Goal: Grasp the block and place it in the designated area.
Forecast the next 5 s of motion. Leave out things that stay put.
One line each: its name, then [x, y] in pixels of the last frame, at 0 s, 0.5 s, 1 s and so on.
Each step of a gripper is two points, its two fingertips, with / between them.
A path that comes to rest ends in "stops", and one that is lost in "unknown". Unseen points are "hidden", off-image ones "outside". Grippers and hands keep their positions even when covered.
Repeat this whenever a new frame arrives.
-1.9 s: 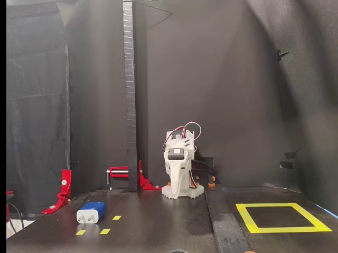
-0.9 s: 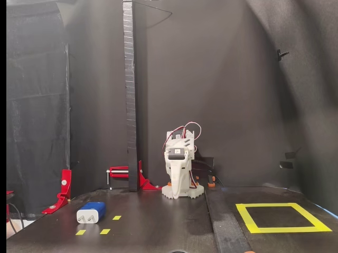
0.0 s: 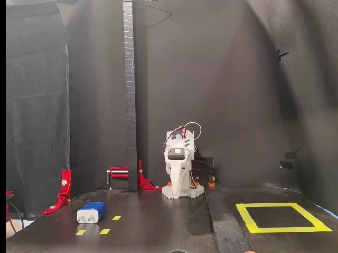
gripper: [176, 199]/[176, 199] [174, 171]/[174, 171] [172, 148]/[172, 148] [149, 150]/[149, 150] [110, 157]/[110, 157] [97, 148]/[97, 148] [91, 147]/[91, 147] [72, 155]/[72, 155] [81, 175]/[81, 175] [95, 182]/[95, 182] [93, 183]/[92, 183]

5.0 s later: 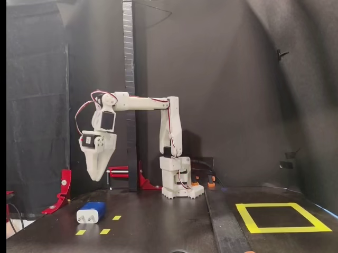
gripper: [93, 183]/[92, 183] [83, 182]/[83, 182] [87, 184]/[87, 184] [83, 185]/[87, 186] [79, 183]/[107, 188] [77, 191]/[105, 196] [72, 209]/[101, 212] [75, 217]/[104, 219] [77, 222]/[105, 223] [76, 223]/[96, 224] [76, 223]/[96, 224]

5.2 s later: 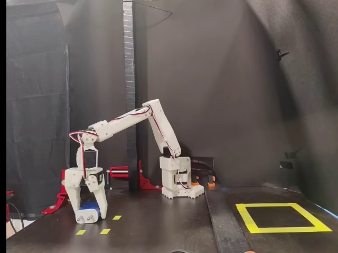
blue and white charger block: [88, 213] [86, 193] [88, 181] [89, 180] [122, 179] [155, 177] [197, 174] [246, 170] [255, 168] [262, 177] [270, 196]
gripper: [76, 222]/[96, 223] [75, 201]/[94, 201] [77, 189]/[96, 190] [78, 188]/[97, 190] [91, 188]/[111, 190] [135, 189]/[157, 189] [192, 184]/[216, 184] [232, 179]/[255, 178] [245, 175]/[267, 174] [252, 180]/[273, 179] [259, 204]/[280, 204]

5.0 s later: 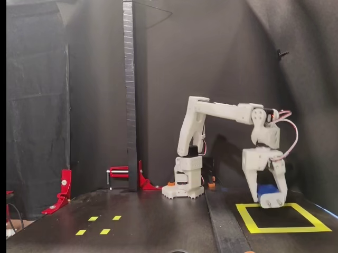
blue and white charger block: [270, 196] [270, 208] stops
gripper: [259, 204]/[280, 204] [258, 215]/[278, 217] [257, 217]/[278, 218] [254, 214]/[284, 217] [254, 214]/[287, 217] [253, 199]/[287, 200] [249, 178]/[283, 177] [249, 180]/[267, 179] [249, 179]/[249, 179] [258, 180]/[258, 180] [253, 180]/[253, 180]

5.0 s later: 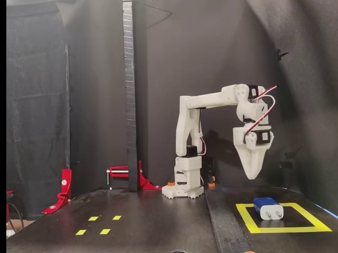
gripper: [253, 180]/[253, 180] [216, 189]/[216, 189] [167, 185]/[167, 185] [157, 155]/[157, 155] [156, 139]/[156, 139] [161, 149]/[161, 149] [167, 173]/[167, 173] [173, 197]/[173, 197] [175, 199]/[175, 199] stops

